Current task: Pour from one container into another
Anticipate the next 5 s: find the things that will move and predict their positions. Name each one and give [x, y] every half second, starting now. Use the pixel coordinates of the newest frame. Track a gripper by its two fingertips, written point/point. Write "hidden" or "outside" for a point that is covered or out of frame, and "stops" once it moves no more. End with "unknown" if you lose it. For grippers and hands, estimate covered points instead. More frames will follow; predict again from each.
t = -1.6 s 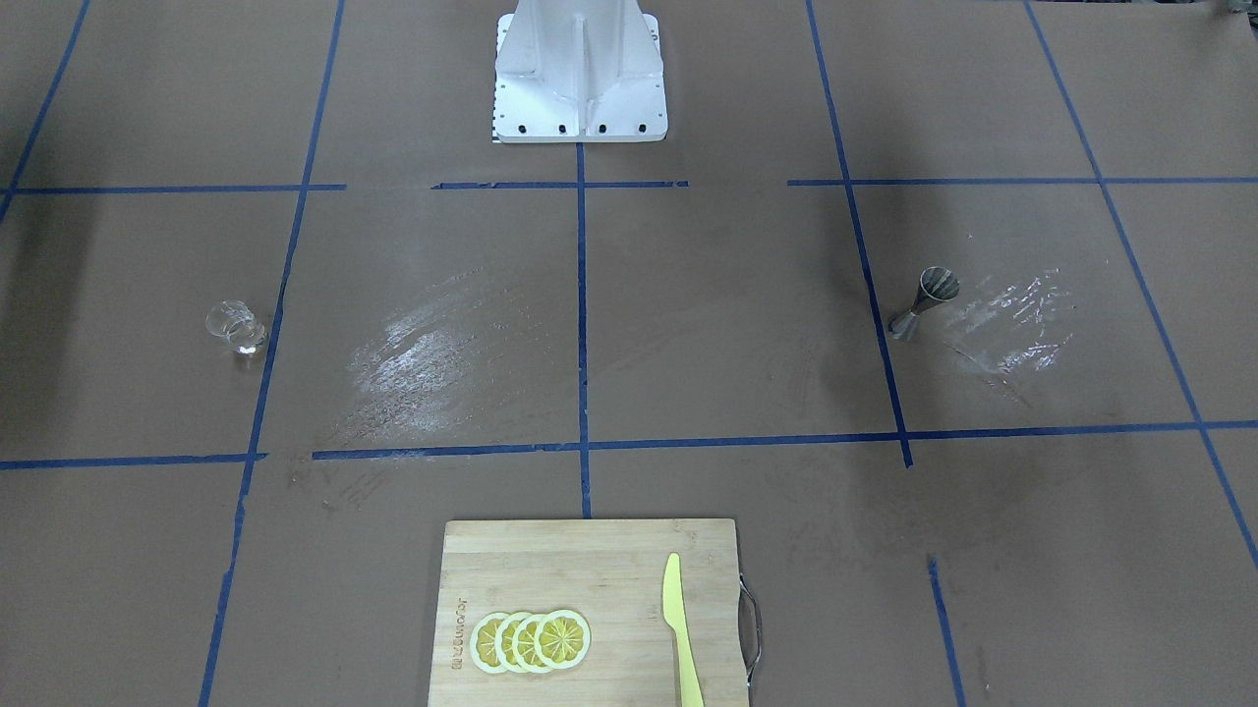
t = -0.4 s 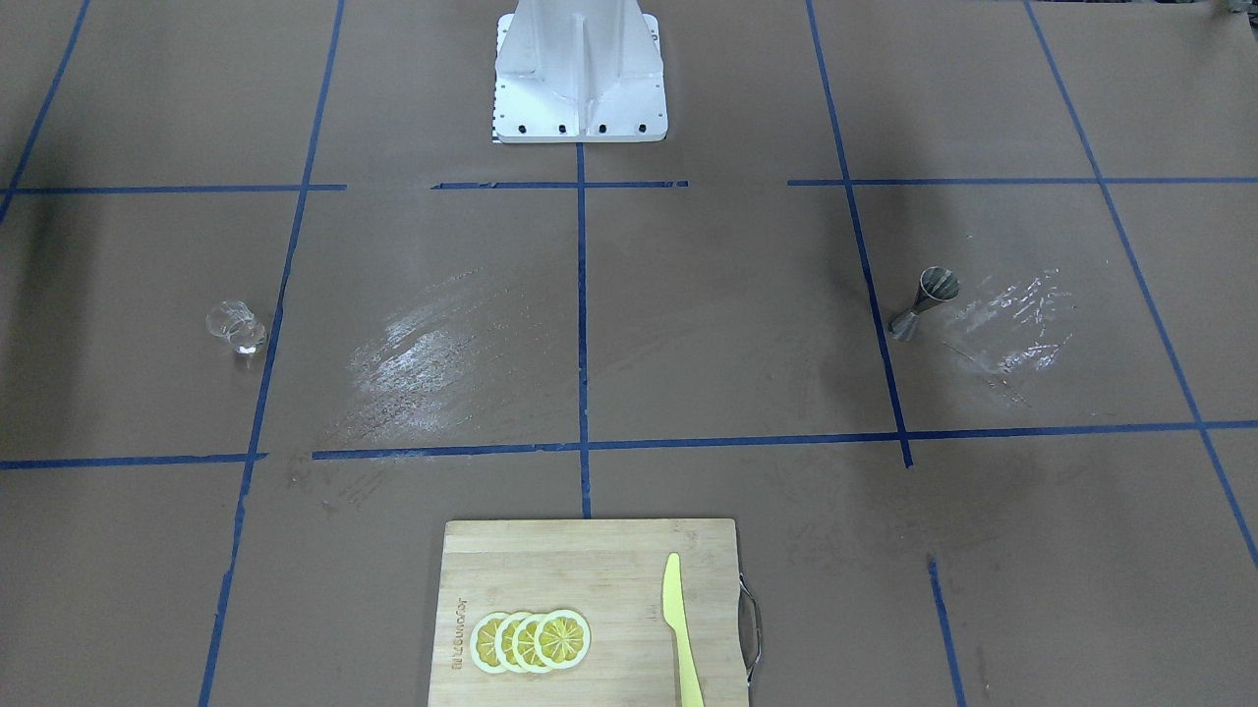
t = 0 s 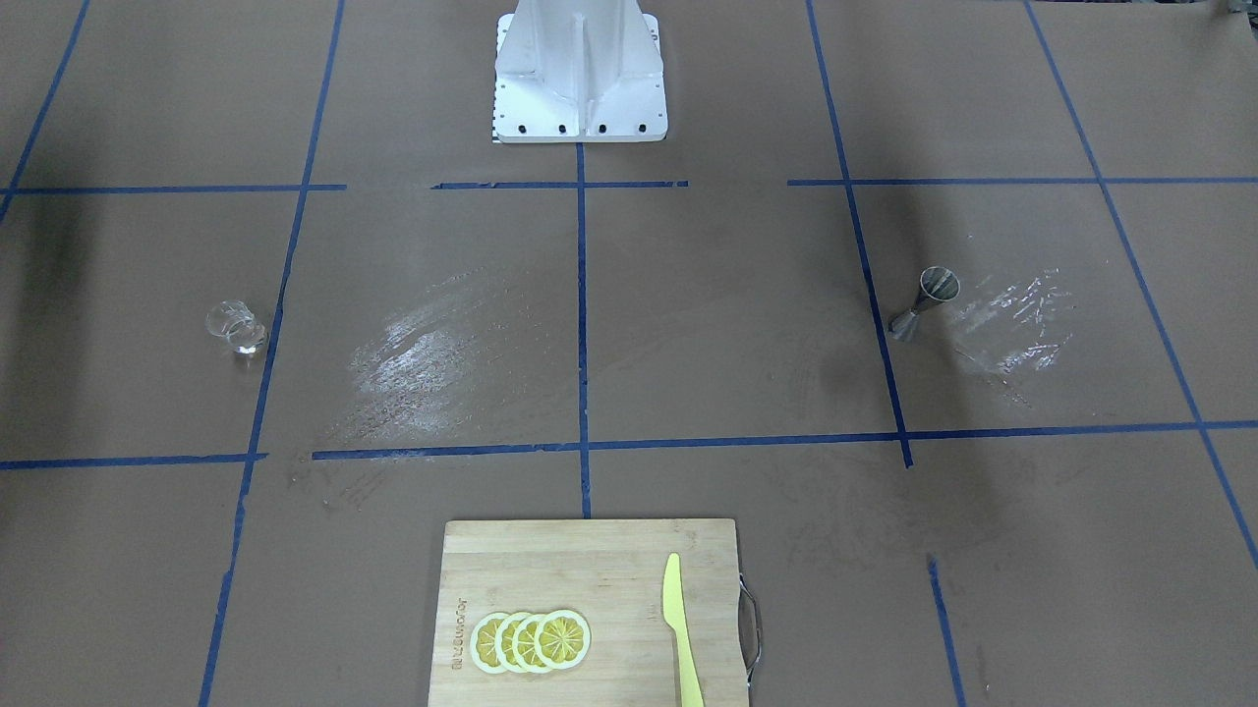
robot's left gripper: outside outside [1192, 306]/[1100, 271] [1032, 305]/[954, 286] [1024, 286]/[948, 281] [995, 286]/[923, 282] [967, 289]/[899, 284] [945, 302]/[878, 298] [946, 308]/[880, 304] [947, 311]/[886, 307] [933, 316]/[896, 313]

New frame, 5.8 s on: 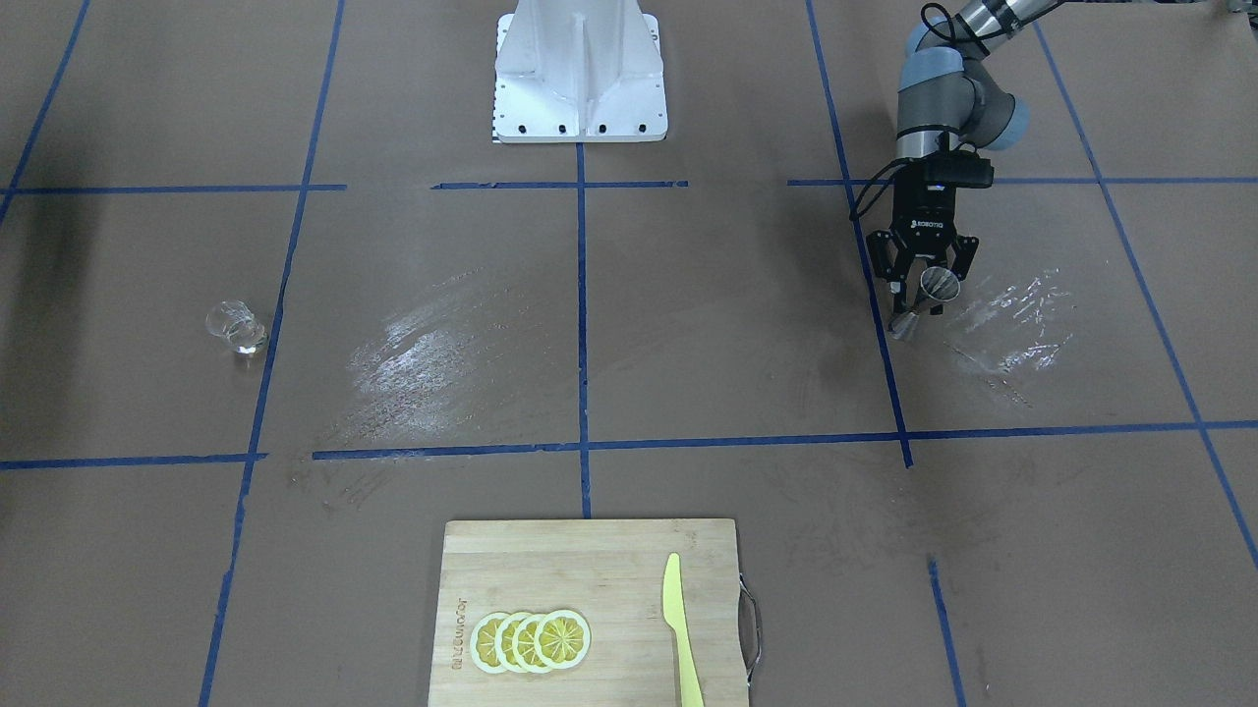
steel jigger: [926, 302] [926, 302] [916, 298] [878, 283] [841, 268] [775, 263] [709, 263] [650, 277] [590, 292] [578, 289] [579, 289]
robot's left gripper: [934, 316]/[900, 314] [932, 317]/[901, 314] [922, 315]/[908, 313] [911, 303]/[896, 301] [843, 285]/[828, 280] [759, 279]/[746, 270] [710, 284]/[700, 272] [620, 306]/[613, 293] [589, 315]/[583, 302] stops
robot's right gripper: outside outside outside outside outside outside outside outside [45, 262]/outside [199, 266]/[111, 272] [216, 255]/[131, 268]

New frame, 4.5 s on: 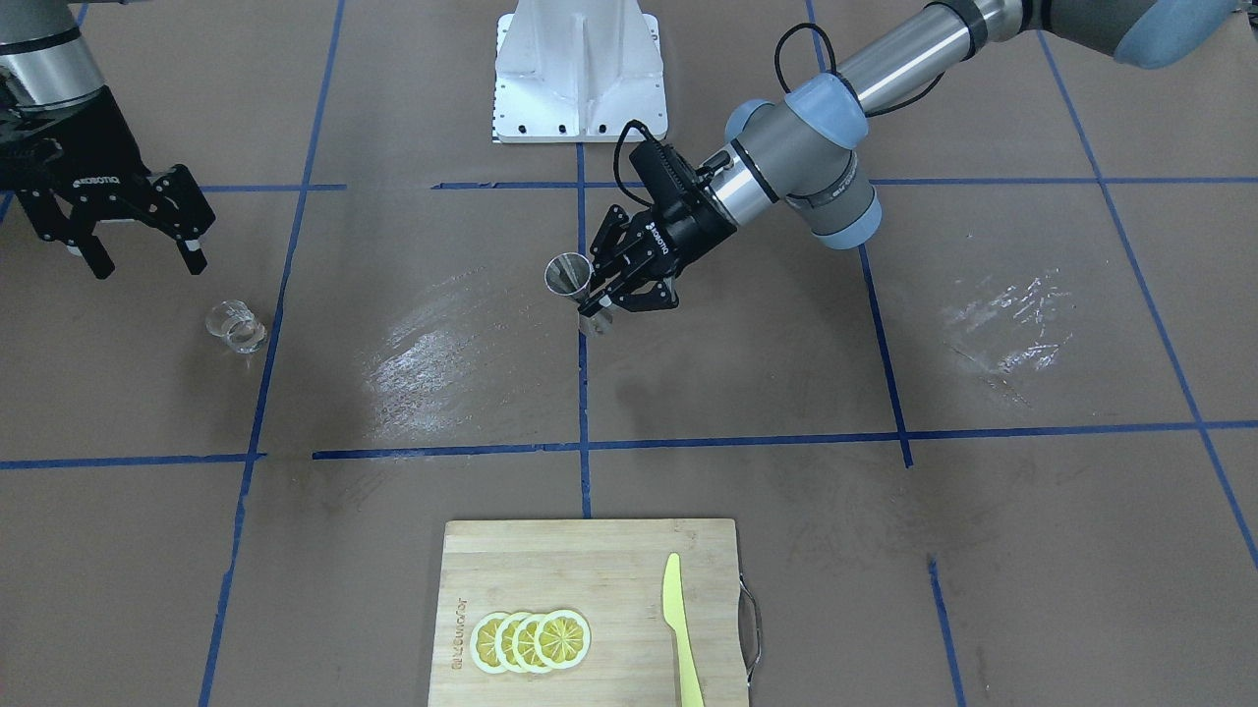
clear glass measuring cup: [236, 328] [236, 328] [236, 328] [236, 328] [236, 328] [236, 328] [236, 328] [237, 328] [236, 330] [226, 340] [217, 349]
robot's right gripper: [195, 266]/[107, 272] [214, 255]/[130, 267] [240, 285]/[154, 294] [250, 305]/[168, 312] [258, 312]/[177, 317] [276, 322]/[200, 327] [287, 332]/[216, 337] [276, 338]/[220, 343] [267, 341]/[227, 345] [274, 333]/[234, 339] [262, 336]/[219, 344]

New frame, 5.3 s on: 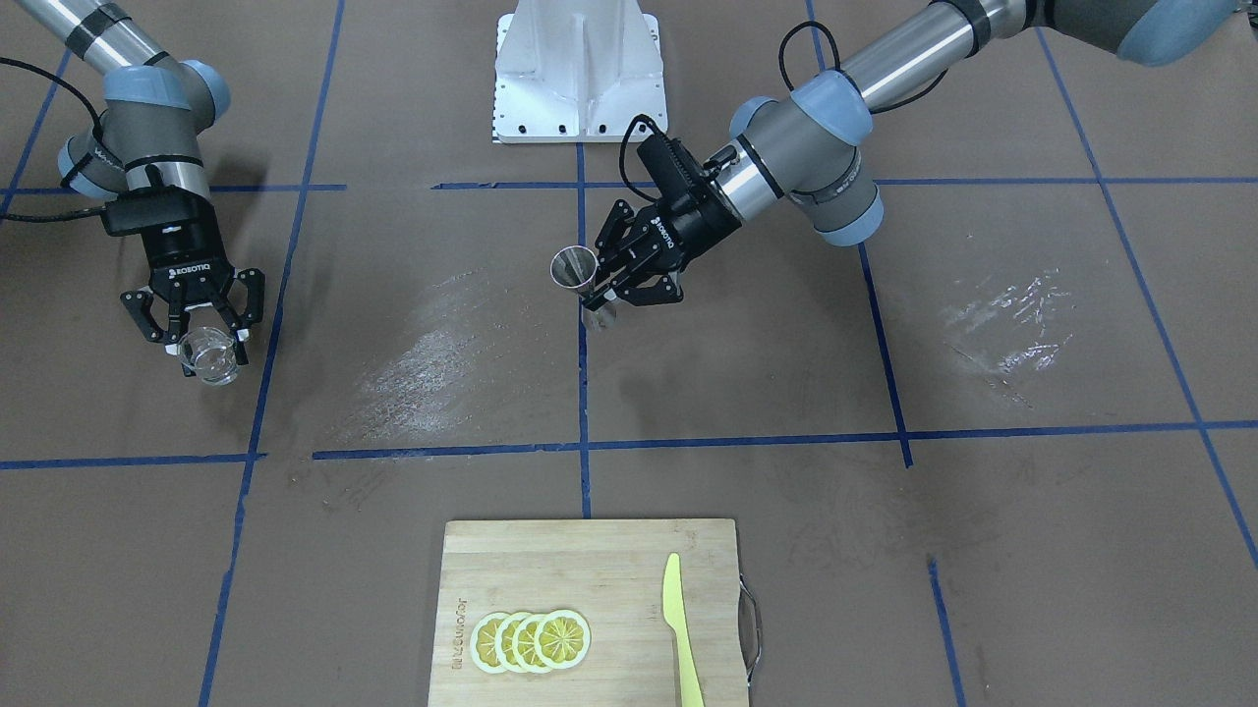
clear glass measuring cup: [210, 355] [265, 354] [331, 322] [388, 291] [438, 272] [488, 253] [503, 246] [508, 242] stops
robot's right gripper: [244, 365]/[199, 375] [305, 391]/[255, 403] [354, 329]/[301, 342] [471, 282]/[422, 288] [513, 267]/[469, 266] [516, 263]/[475, 259] [518, 259]/[480, 252] [517, 258]/[483, 247] [514, 255]/[486, 242] [515, 251]/[490, 235] [515, 246]/[493, 229]

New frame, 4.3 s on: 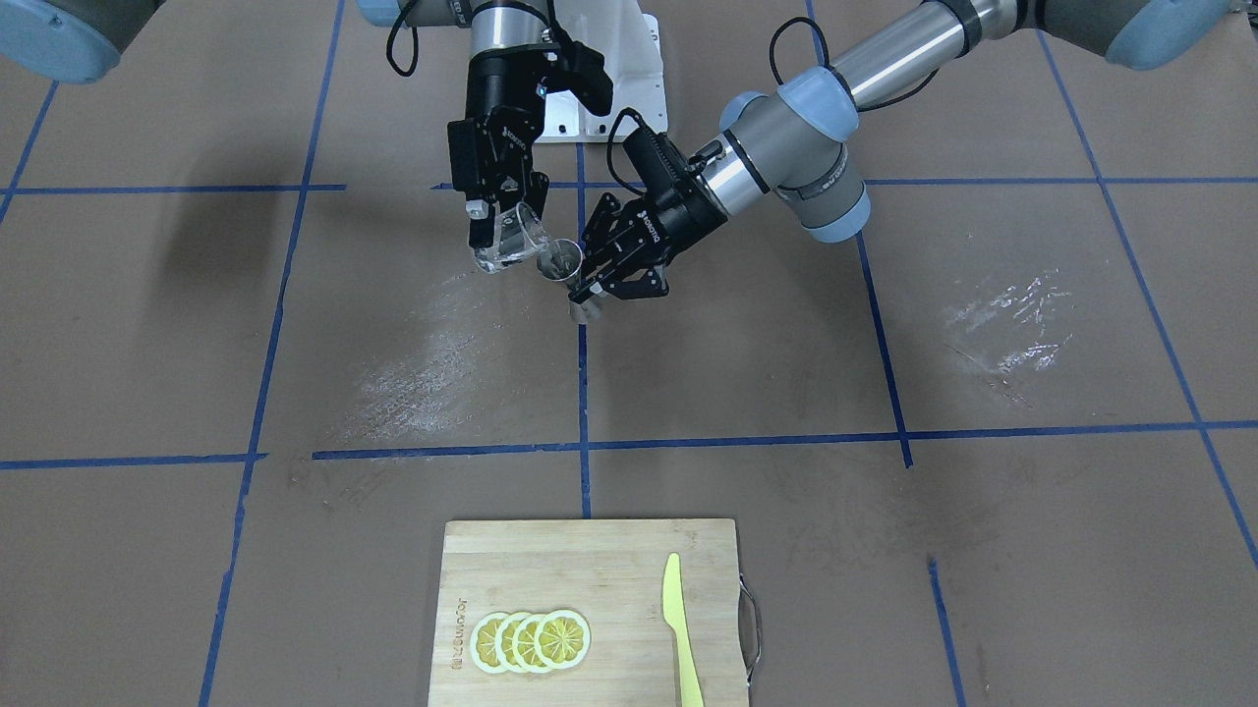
clear glass measuring cup: [511, 238] [511, 235] [511, 233] [511, 232] [511, 231] [512, 229] [525, 220] [533, 201] [510, 200] [457, 214] [404, 231]
robot's right gripper: [515, 253]/[489, 237] [515, 248]/[493, 231] [514, 245]/[495, 227] [514, 245]/[497, 227] [513, 245]/[498, 226] [513, 245]/[500, 225] [531, 233]/[515, 213] [546, 221]/[522, 203] [544, 206]/[504, 198] [509, 213]/[456, 217] [434, 243]/[381, 246]

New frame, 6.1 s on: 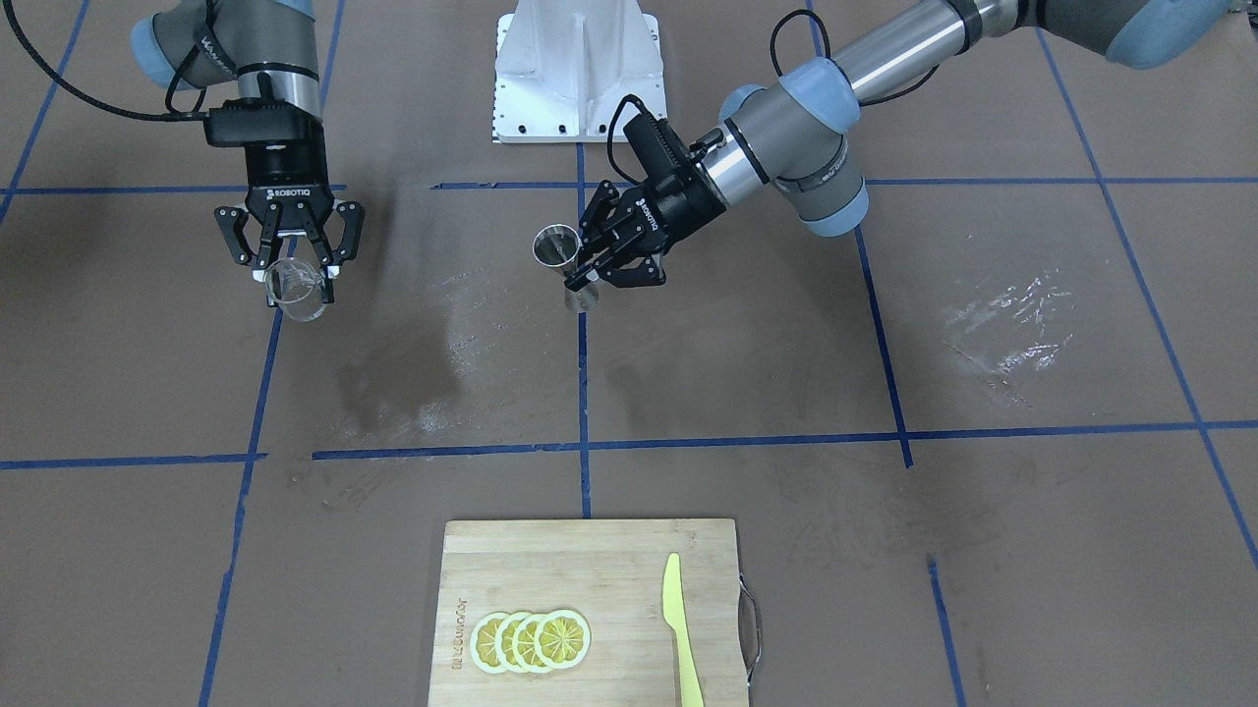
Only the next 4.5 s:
steel jigger: [566, 265] [566, 264] [566, 263] [575, 262] [646, 248] [717, 234] [810, 233] [921, 242] [1004, 248] [987, 242]
clear glass measuring cup: [299, 289] [273, 308] [248, 328] [250, 326] [256, 323] stops
robot's left gripper: [567, 285]/[561, 272] [568, 285]/[562, 272] [568, 283]/[562, 270] [569, 283]/[563, 270] [584, 261]/[578, 247] [677, 248]/[668, 234] [824, 247]/[813, 234] [951, 268]/[936, 258] [1000, 270]/[983, 263] [982, 262]/[967, 258]
robot's right gripper: [328, 302]/[280, 305] [286, 336]/[242, 340] [270, 346]/[229, 350] [274, 342]/[232, 346] [283, 334]/[240, 338] stops

